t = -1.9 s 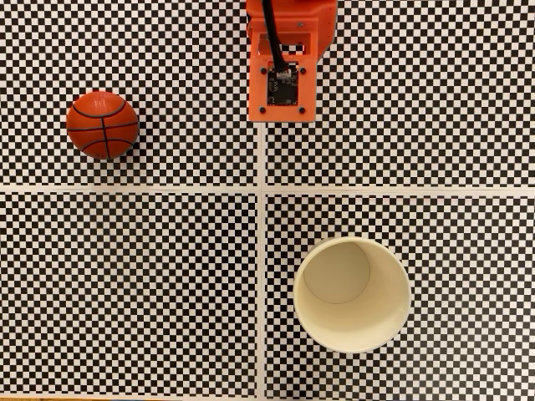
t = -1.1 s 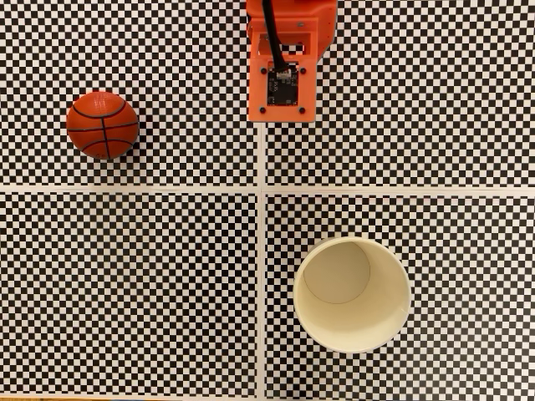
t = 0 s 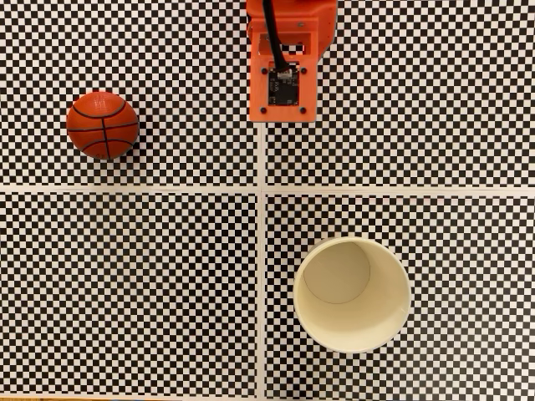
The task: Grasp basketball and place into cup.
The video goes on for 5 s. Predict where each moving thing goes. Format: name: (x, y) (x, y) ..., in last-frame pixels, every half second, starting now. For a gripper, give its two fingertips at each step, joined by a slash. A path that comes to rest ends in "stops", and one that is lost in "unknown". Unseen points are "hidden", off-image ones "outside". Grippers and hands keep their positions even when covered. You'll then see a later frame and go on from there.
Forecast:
orange robot gripper: (286, 94)/(298, 94) (213, 95)/(268, 108) (140, 96)/(238, 122) (84, 96)/(185, 135) (66, 91)/(154, 135) (66, 96)/(146, 139) (74, 109)/(149, 147) (73, 110)/(146, 146) (73, 112)/(143, 147) (74, 114)/(137, 146) (78, 115)/(133, 145)

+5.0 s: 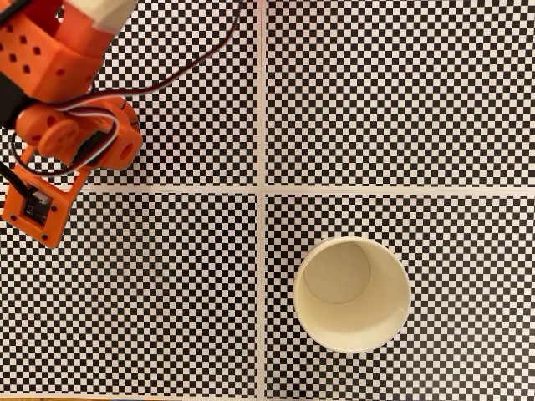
small orange basketball: (104, 127) (115, 130) (174, 145) (312, 105) hidden hidden (366, 275) (358, 306) (363, 302) (353, 293) (344, 284)
orange robot gripper: (78, 115)/(133, 145) (87, 119)/(140, 150) (135, 150)/(193, 172) (272, 132)/(348, 129) (338, 221)/(415, 210) (330, 280)/(411, 271) (318, 326)/(399, 319) (320, 331)/(393, 326) (325, 327)/(401, 324) (315, 322)/(405, 326) (305, 317)/(408, 329)

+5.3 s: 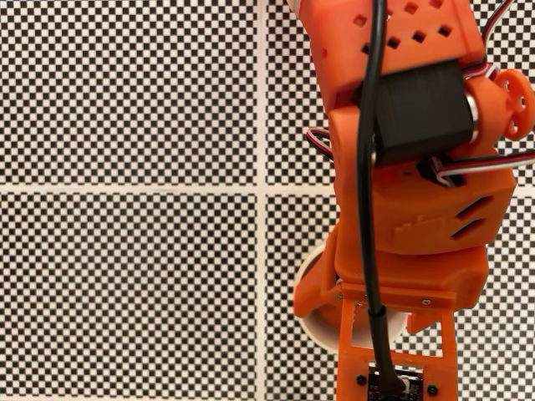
orange robot gripper: (299, 314)/(410, 330) (275, 232)/(387, 242) (251, 150)/(364, 155) (227, 68)/(341, 67) (222, 67)/(321, 66) (219, 105)/(307, 105) (225, 161)/(305, 162) (259, 169)/(302, 169) (278, 138)/(294, 138) (280, 105)/(291, 105) (281, 96)/(292, 96)

